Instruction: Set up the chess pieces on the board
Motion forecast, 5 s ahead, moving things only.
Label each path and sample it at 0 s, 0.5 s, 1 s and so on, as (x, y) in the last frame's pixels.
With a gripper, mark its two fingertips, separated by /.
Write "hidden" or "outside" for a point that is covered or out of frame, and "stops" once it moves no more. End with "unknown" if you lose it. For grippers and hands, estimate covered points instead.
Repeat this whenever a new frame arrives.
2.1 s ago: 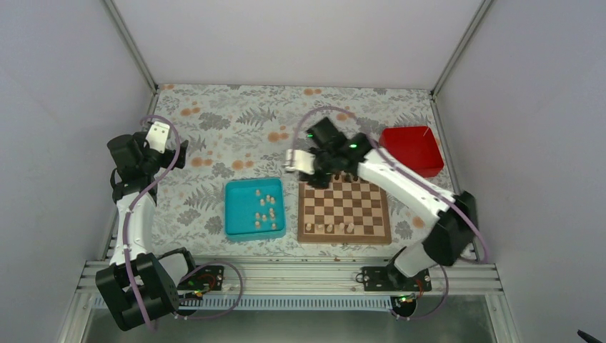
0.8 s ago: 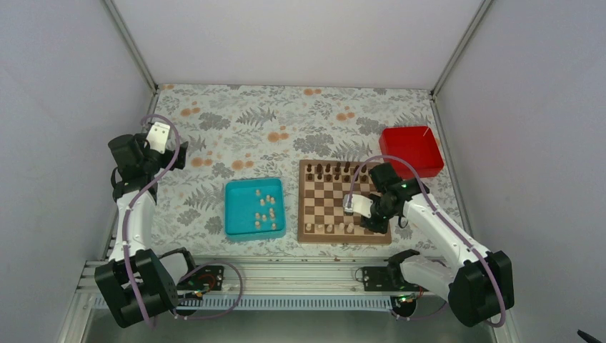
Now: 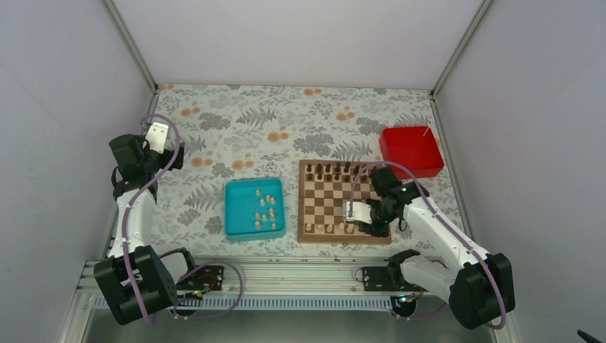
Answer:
robot's right gripper: (361, 229)/(361, 227) (359, 228)/(359, 225) (359, 229)/(359, 223) (353, 201)/(354, 187) (279, 192)/(277, 177) (275, 218)/(272, 208) (273, 221)/(271, 211) (273, 222)/(271, 215) (273, 215)/(272, 212) (326, 179)/(327, 175) (375, 215)/(377, 211)

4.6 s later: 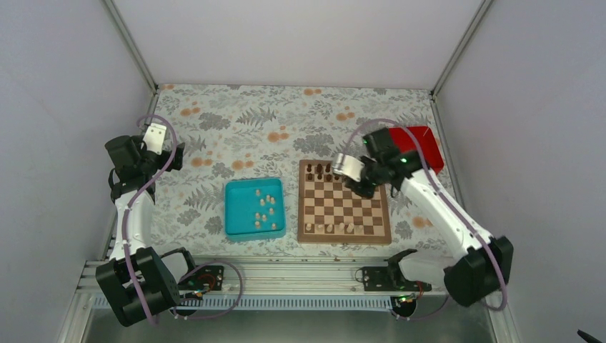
robot's right gripper: (347, 185)/(348, 181) (375, 217)/(376, 214) (373, 223)/(374, 220) (369, 229)/(370, 226) (371, 231)/(371, 227) (370, 230)/(370, 227) (371, 222)/(373, 207) (320, 197)/(319, 179) (269, 206)/(266, 192) (260, 216)/(258, 206) (258, 219)/(256, 210)

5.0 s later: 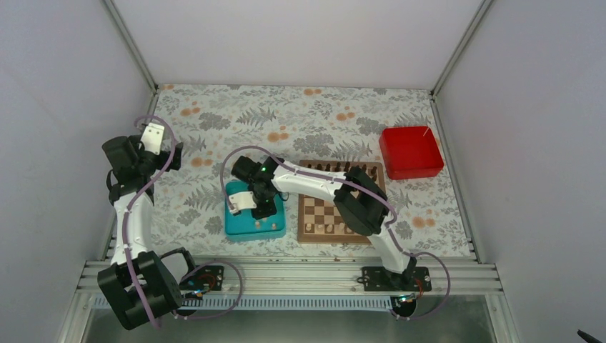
robot's right gripper: (258, 218)/(256, 210) (257, 217)/(256, 213) (258, 211)/(257, 209) (328, 179)/(329, 177) (376, 217)/(377, 216) (377, 220)/(378, 218) (378, 219)/(378, 217) (376, 204)/(380, 195) (321, 186)/(322, 172) (271, 205)/(269, 194) (260, 225)/(257, 215)

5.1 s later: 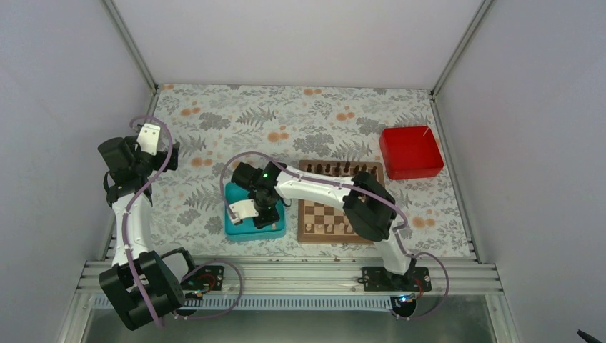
robot's right gripper: (260, 227)/(257, 218) (260, 229)/(257, 220) (258, 227)/(257, 222) (258, 221)/(257, 218) (284, 180)/(284, 176) (354, 189)/(355, 186) (384, 214)/(385, 211) (385, 226)/(386, 223) (384, 231)/(384, 228) stops

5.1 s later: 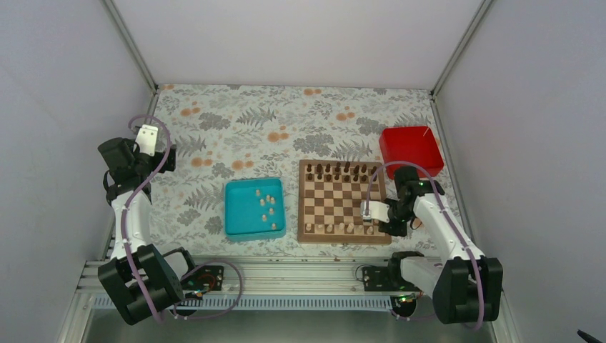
robot's right gripper: (381, 230)/(381, 226) (384, 229)/(384, 221) (366, 185)/(368, 167) (274, 183)/(272, 166) (258, 194)/(256, 184) (255, 192)/(254, 184) (257, 196)/(256, 188) (257, 194)/(257, 191) (282, 177)/(282, 175) (309, 209)/(309, 207) (307, 216)/(307, 214)

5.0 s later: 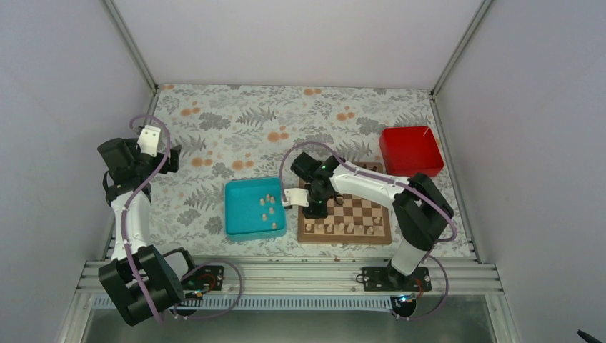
robot's right gripper: (307, 217)/(307, 215) (308, 217)/(308, 215) (309, 218)/(309, 215) (308, 219)/(308, 213) (282, 200)/(282, 188) (264, 197)/(263, 188) (263, 203)/(262, 195) (261, 205)/(260, 197) (261, 204)/(260, 200) (264, 194)/(263, 192) (349, 185)/(349, 183)

